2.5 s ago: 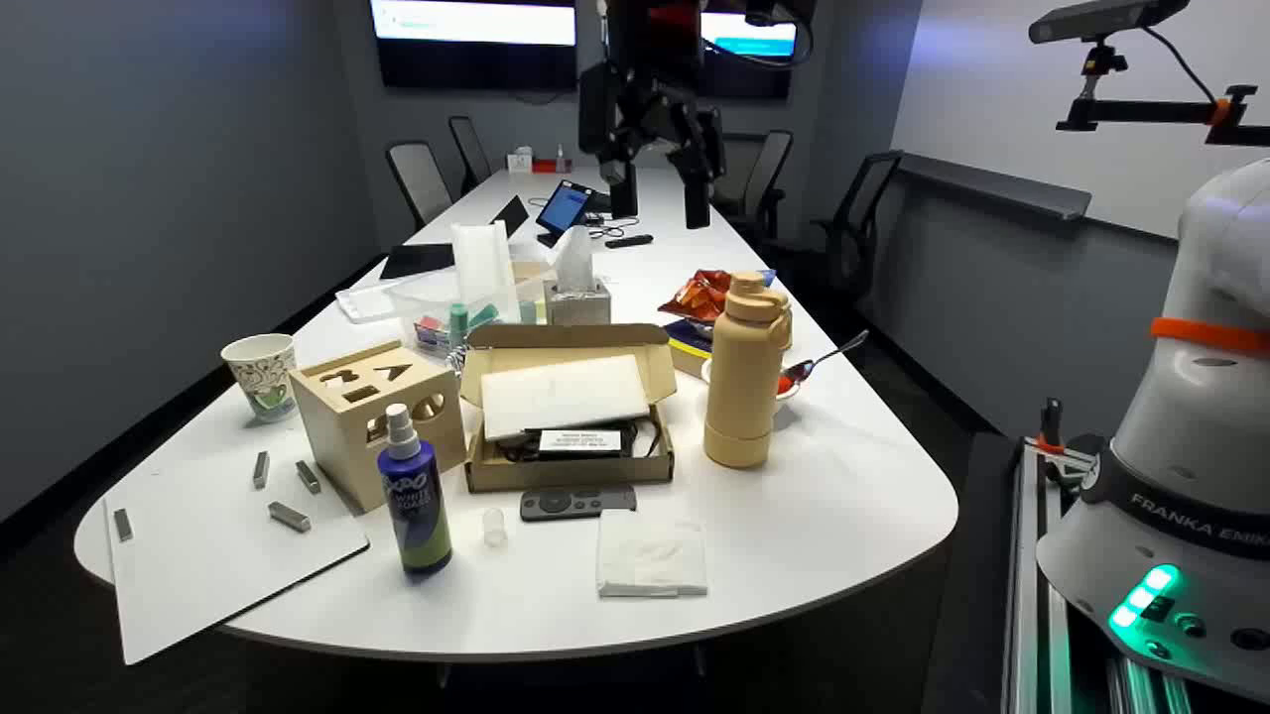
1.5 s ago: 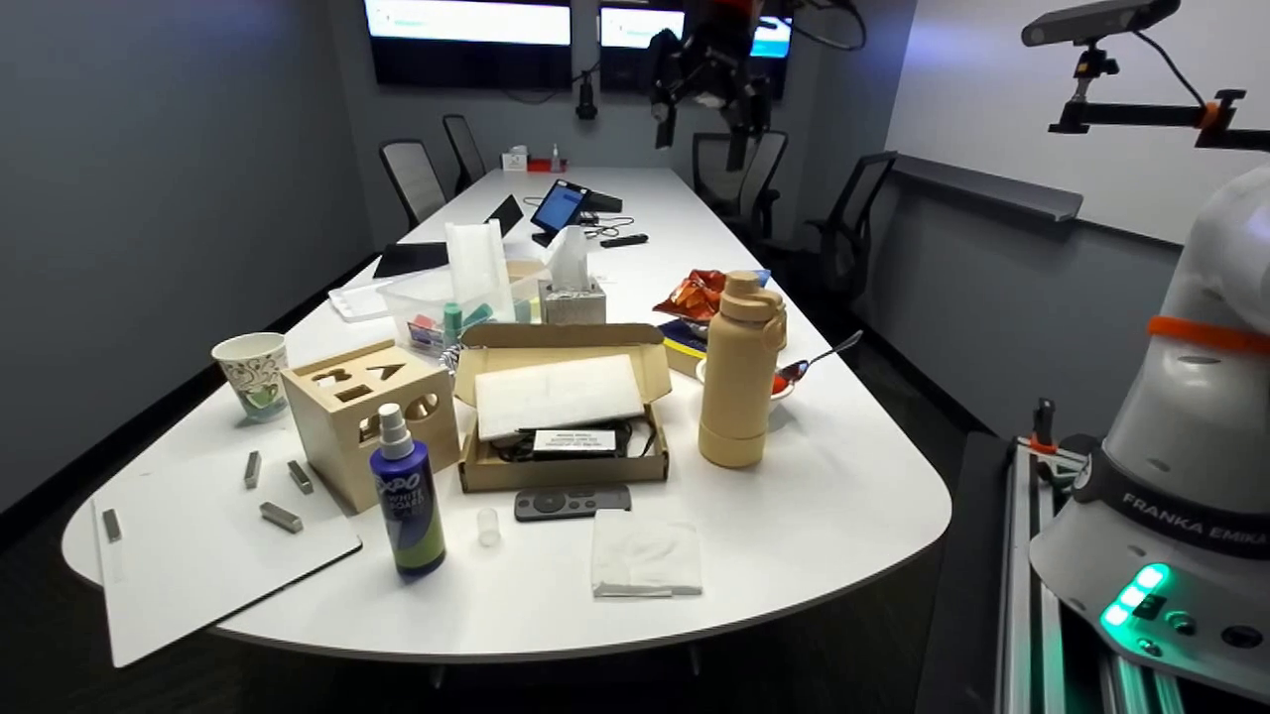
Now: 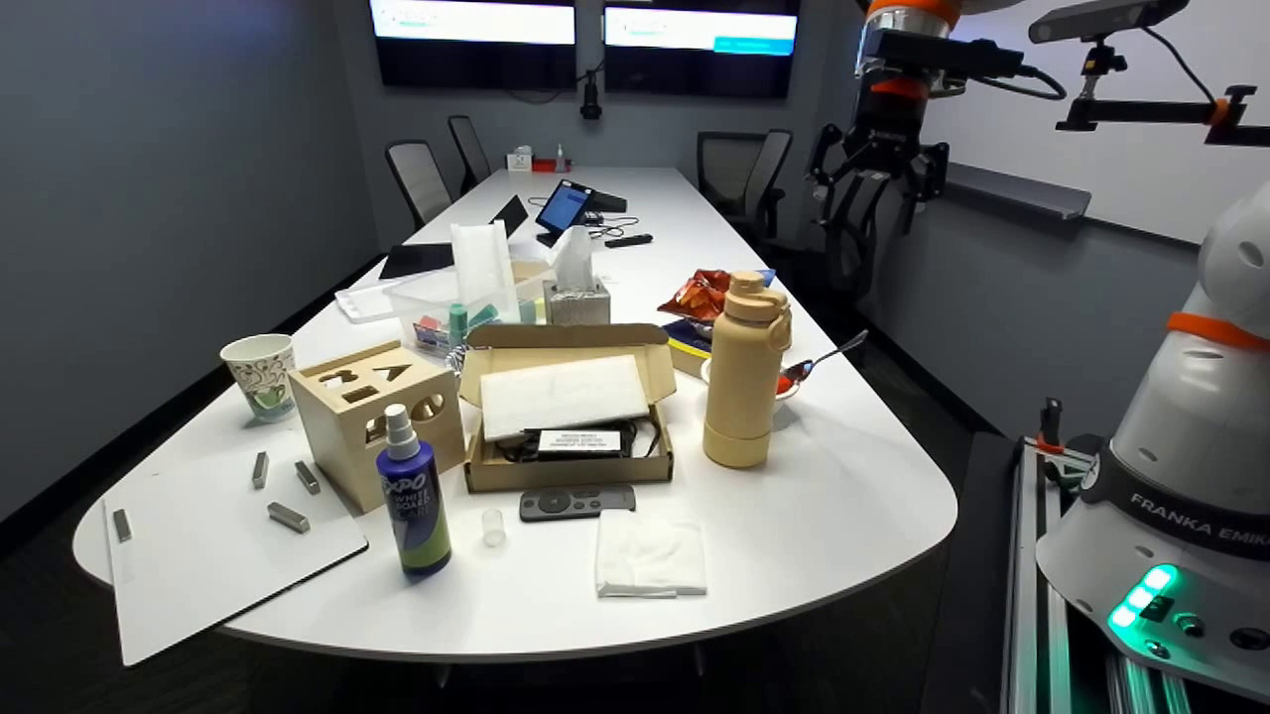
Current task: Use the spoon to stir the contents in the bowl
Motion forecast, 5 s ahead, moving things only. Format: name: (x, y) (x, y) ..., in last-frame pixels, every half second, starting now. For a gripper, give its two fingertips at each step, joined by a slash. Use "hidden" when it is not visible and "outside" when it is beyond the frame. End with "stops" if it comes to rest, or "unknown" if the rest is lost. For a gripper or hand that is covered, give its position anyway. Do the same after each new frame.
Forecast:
gripper: (900, 237)/(828, 226) (898, 245)/(828, 232) (902, 268)/(833, 256) (900, 309)/(832, 294) (901, 329)/(836, 310) (900, 345)/(838, 323) (899, 359)/(837, 337) (889, 368)/(842, 351) (871, 366)/(846, 357) (857, 357)/(848, 353) (848, 350)/(846, 349)

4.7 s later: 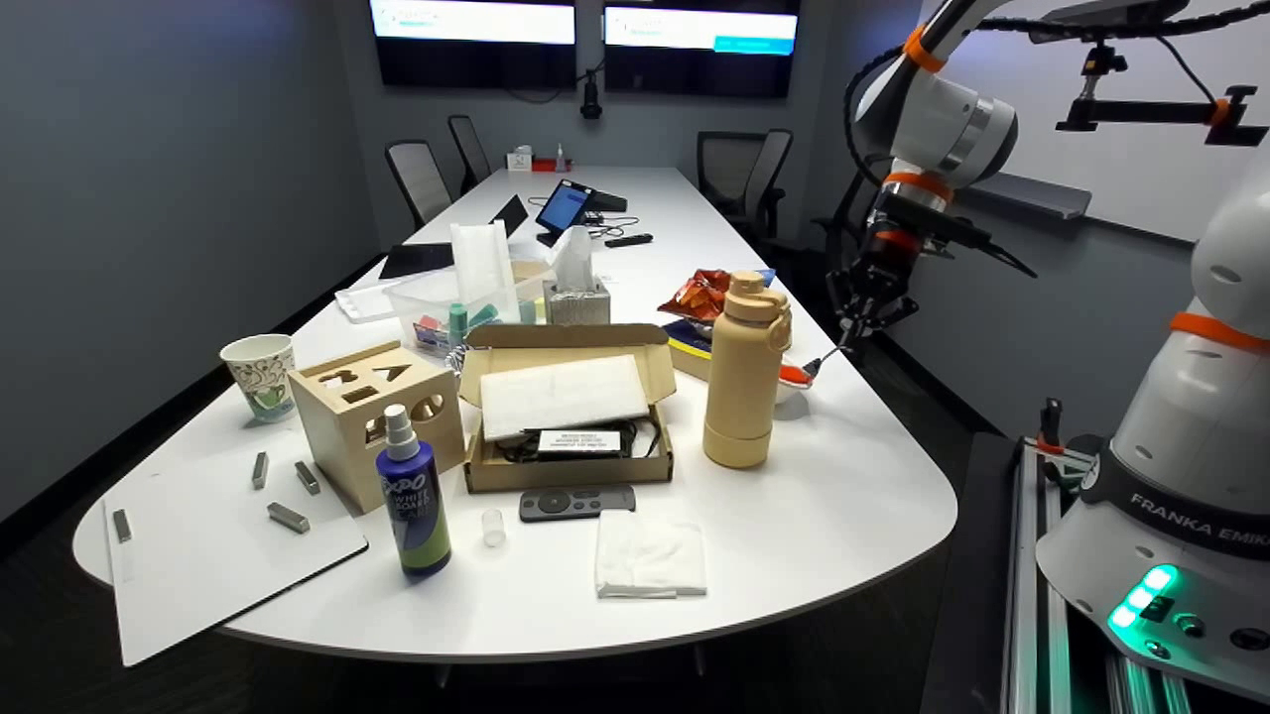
metal spoon: (822, 359) (814, 356) (806, 353) (797, 349) (780, 340) (777, 336) (784, 340) (778, 338) (771, 331) (775, 331) (784, 341)
white bowl with colorful pieces: (764, 385) (756, 382) (748, 379) (740, 377) (728, 375) (722, 376) (722, 377) (722, 377) (722, 377) (726, 380) (735, 383)
gripper: (850, 352)/(847, 351) (848, 349)/(845, 348) (842, 349)/(840, 349) (822, 341)/(819, 340) (803, 323)/(801, 322) (812, 317)/(809, 316) (822, 321)/(820, 319) (812, 318)/(810, 317) (801, 308)/(799, 307) (808, 308)/(805, 306) (811, 315)/(809, 313)

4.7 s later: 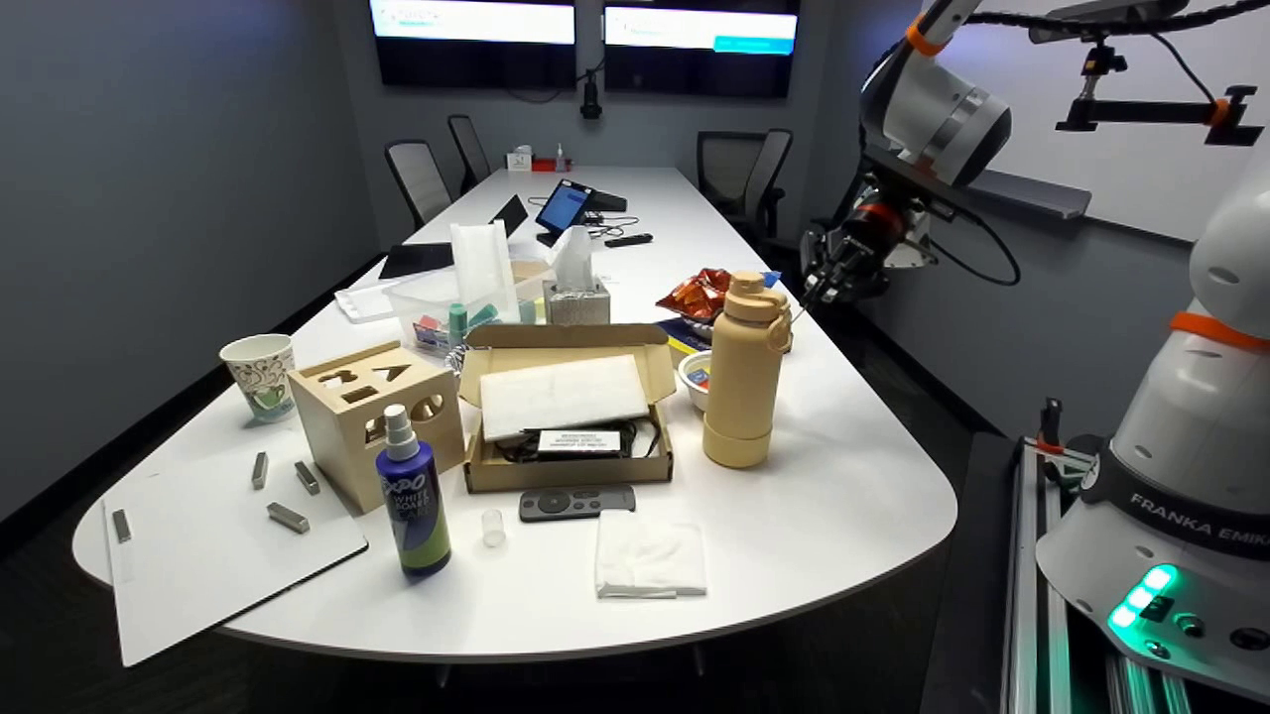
metal spoon: (778, 333) (789, 347) (800, 361) (789, 346) (798, 356) stops
white bowl with colorful pieces: (728, 383) (741, 383) (754, 383) (743, 379) (742, 381) (756, 384) stops
gripper: (810, 310)/(807, 309) (816, 329)/(814, 327) (820, 340)/(817, 339) (815, 329)/(812, 327) (824, 332)/(822, 330) (823, 341)/(821, 340) (821, 341)/(819, 340) (825, 332)/(823, 330) (827, 342)/(824, 340) stops

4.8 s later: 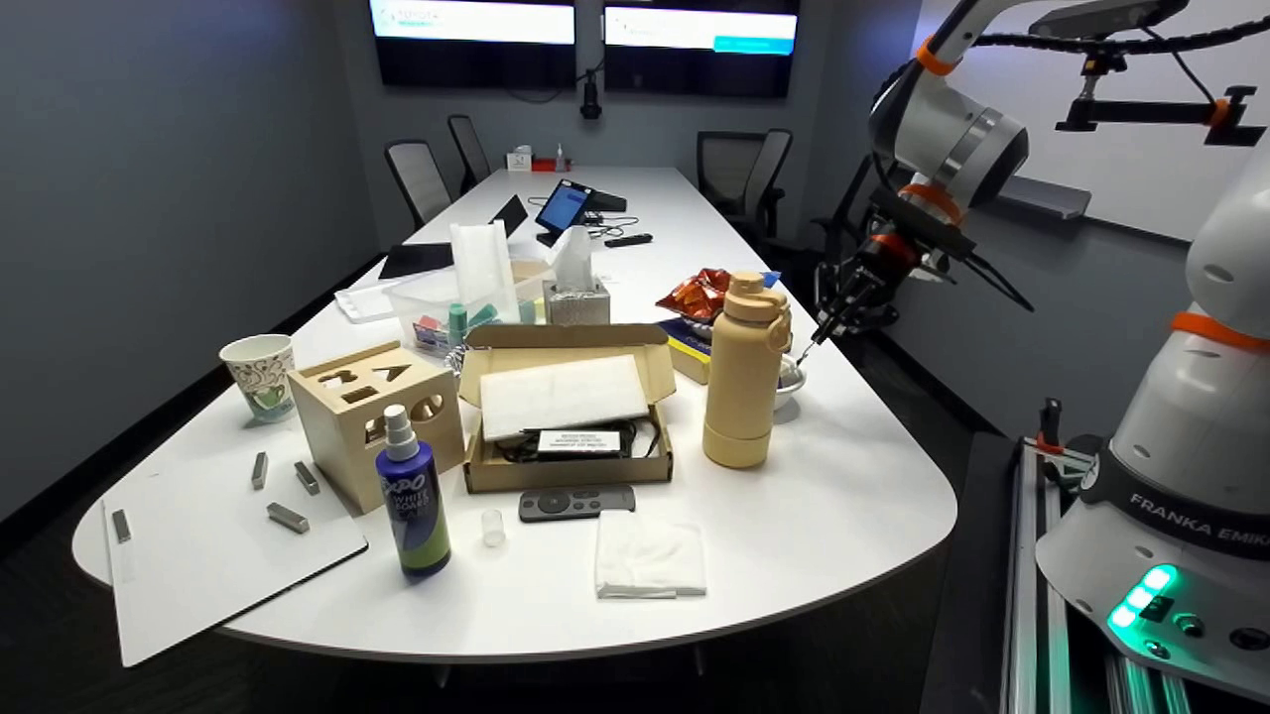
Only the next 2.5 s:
gripper: (819, 345)/(817, 343) (818, 354)/(816, 353) (823, 364)/(808, 354) (846, 378)/(800, 349) (852, 377)/(798, 344) (865, 349)/(809, 321)

